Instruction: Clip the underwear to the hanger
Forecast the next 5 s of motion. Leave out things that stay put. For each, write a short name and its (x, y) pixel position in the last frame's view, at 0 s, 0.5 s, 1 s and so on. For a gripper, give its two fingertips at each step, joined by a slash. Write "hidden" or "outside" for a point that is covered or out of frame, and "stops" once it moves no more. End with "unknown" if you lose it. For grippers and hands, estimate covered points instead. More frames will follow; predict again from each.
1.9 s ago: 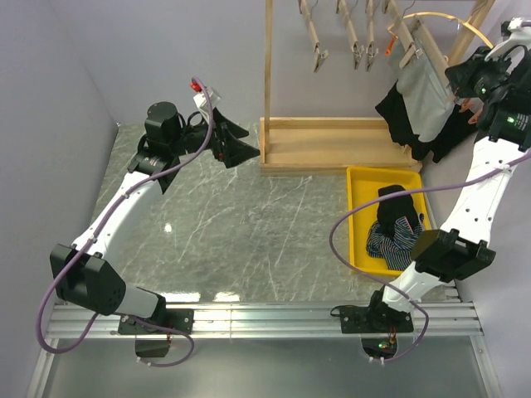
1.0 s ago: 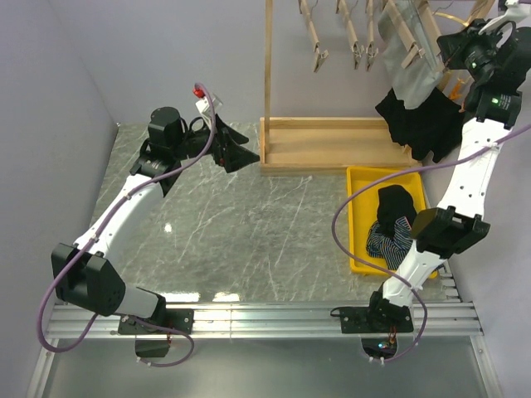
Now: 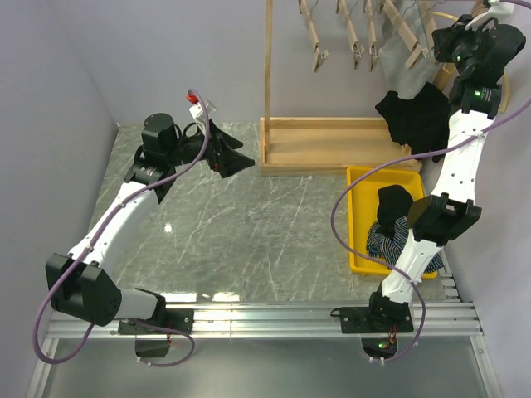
grey underwear: (410, 49) (416, 59) stops
robot's left gripper: (242, 144)/(254, 161) (241, 144)/(253, 161) (235, 142)/(250, 156) (219, 139)/(238, 146) (211, 147)/(232, 151) (207, 157)/(229, 160) (207, 161)/(229, 165) stops
robot's right gripper: (435, 31)/(436, 31) (434, 32)/(445, 33) (438, 39)/(469, 38) (433, 69)/(471, 64) (413, 70)/(442, 68) (411, 67)/(441, 66) (421, 28)/(448, 28) (408, 32)/(432, 32) (393, 41)/(412, 40) (400, 39)/(401, 39) (402, 36)/(405, 35)

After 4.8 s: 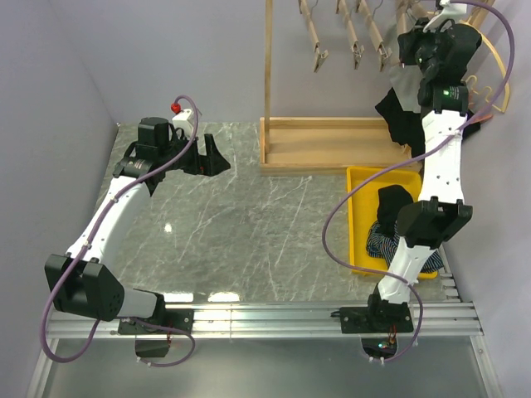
wooden clip hanger: (403, 29) (398, 40) (401, 84) (355, 171) (276, 195) (260, 208) (231, 195) stops
robot's left gripper: (207, 161)/(229, 165) (209, 162)/(230, 166) (210, 160)/(231, 164) (208, 171)/(223, 198) (250, 197)/(251, 229) (242, 203)/(243, 217) (221, 192)/(222, 201) (227, 194)/(227, 202) (226, 184)/(228, 208) (232, 175)/(237, 203) (242, 190)/(245, 220)
robot's right gripper: (401, 35)/(404, 35) (404, 54)/(407, 54) (408, 101)/(411, 101) (368, 181)/(370, 180) (292, 197)/(293, 196) (271, 201)/(272, 200) (280, 167)/(293, 164) (330, 164)/(348, 160) (384, 200)/(406, 194) (411, 240)/(433, 232) (426, 258)/(448, 255)

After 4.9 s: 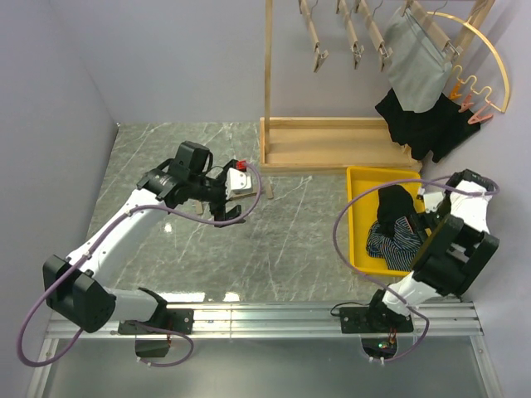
navy striped underwear: (401, 245) (407, 241) (416, 223) (399, 200) (341, 215) (311, 237) (319, 241) (321, 240) (321, 240) (318, 226) (320, 210)
robot's left gripper: (243, 190)/(245, 220) (242, 190)/(245, 220) (244, 185)/(249, 214) (237, 161)/(250, 185) (235, 156)/(248, 177) (240, 179)/(249, 197) (242, 189)/(251, 207) (241, 193)/(252, 209) (240, 196)/(252, 213) (236, 193)/(249, 209) (239, 189)/(249, 212)
robot's right gripper: (425, 256)/(450, 251) (438, 256)/(438, 256) (462, 195)/(462, 195) (432, 159)/(432, 159) (354, 159)/(354, 159) (336, 207)/(336, 207) (346, 220)/(356, 203) (321, 214)/(330, 198) (310, 219)/(316, 205) (315, 205)/(315, 205) (341, 176)/(341, 176)

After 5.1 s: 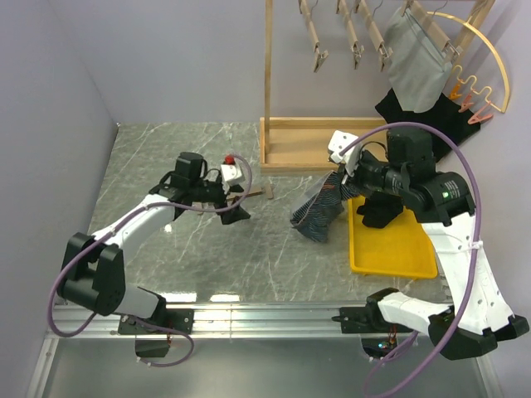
navy striped underwear: (321, 206) (324, 206) (320, 198) (319, 197) (320, 199) (321, 198) (321, 198) (318, 199) (317, 197) (316, 194) (294, 197)
robot's left gripper: (244, 191)/(250, 216) (272, 213)/(274, 235) (275, 202)/(279, 221) (282, 209)/(281, 228) (284, 212)/(284, 219) (258, 188)/(259, 190) (270, 198)/(275, 207) (274, 208)/(277, 216) (275, 206)/(277, 214) (279, 204)/(279, 204) (238, 180)/(238, 180)
robot's right gripper: (340, 174)/(340, 174) (340, 170)/(340, 170) (338, 162)/(338, 162) (337, 157)/(337, 157) (337, 156)/(337, 156) (339, 165)/(339, 165) (339, 157)/(339, 157) (338, 152)/(338, 152) (335, 151)/(335, 151) (337, 148)/(337, 148) (329, 178)/(329, 178)

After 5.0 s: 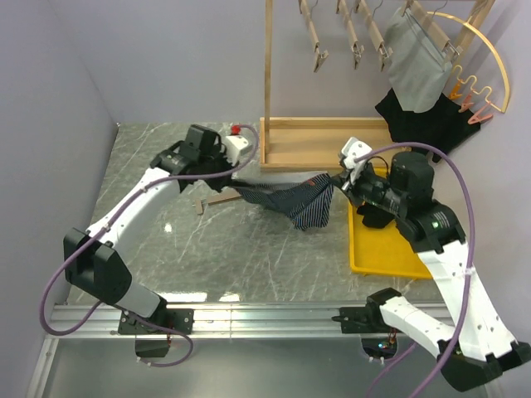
navy striped underwear: (292, 197) (275, 235) (280, 254) (281, 254) (281, 253) (281, 253) (282, 239) (286, 202) (281, 228) (275, 257) (270, 254)
robot's left gripper: (230, 182)/(230, 182) (206, 223)/(207, 224) (227, 223)/(230, 226) (227, 209)/(238, 216) (237, 206)/(243, 216) (244, 212)/(249, 222) (249, 221)/(250, 224) (237, 182)/(237, 182) (221, 223)/(221, 223) (216, 246)/(216, 247) (209, 229)/(209, 229)
robot's right gripper: (331, 178)/(331, 178) (330, 206)/(330, 206) (322, 219)/(322, 219) (324, 222)/(324, 222) (328, 214)/(328, 214) (329, 212)/(329, 212) (329, 211)/(329, 211) (342, 187)/(342, 187) (347, 205)/(347, 205) (322, 212)/(322, 212) (301, 200)/(301, 200)

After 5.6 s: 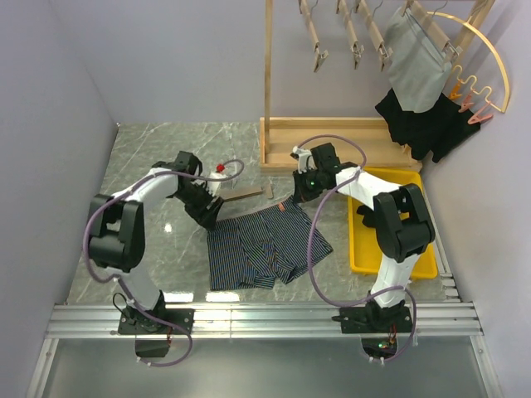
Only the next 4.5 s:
robot's left gripper: (205, 219)/(215, 229) (237, 168)/(246, 180) (254, 168)/(261, 180) (262, 180)/(270, 191) (267, 184)/(269, 187) (270, 182)/(270, 182) (269, 182)/(269, 182) (268, 180)/(268, 180) (269, 182)/(269, 182) (266, 180)/(267, 186)
robot's right gripper: (294, 201)/(294, 201) (293, 201)/(301, 198) (284, 190)/(289, 188) (283, 184)/(289, 183) (284, 185)/(289, 184) (283, 184)/(289, 183) (281, 183)/(286, 182) (277, 181)/(281, 180) (276, 181)/(278, 180) (276, 181)/(276, 181)

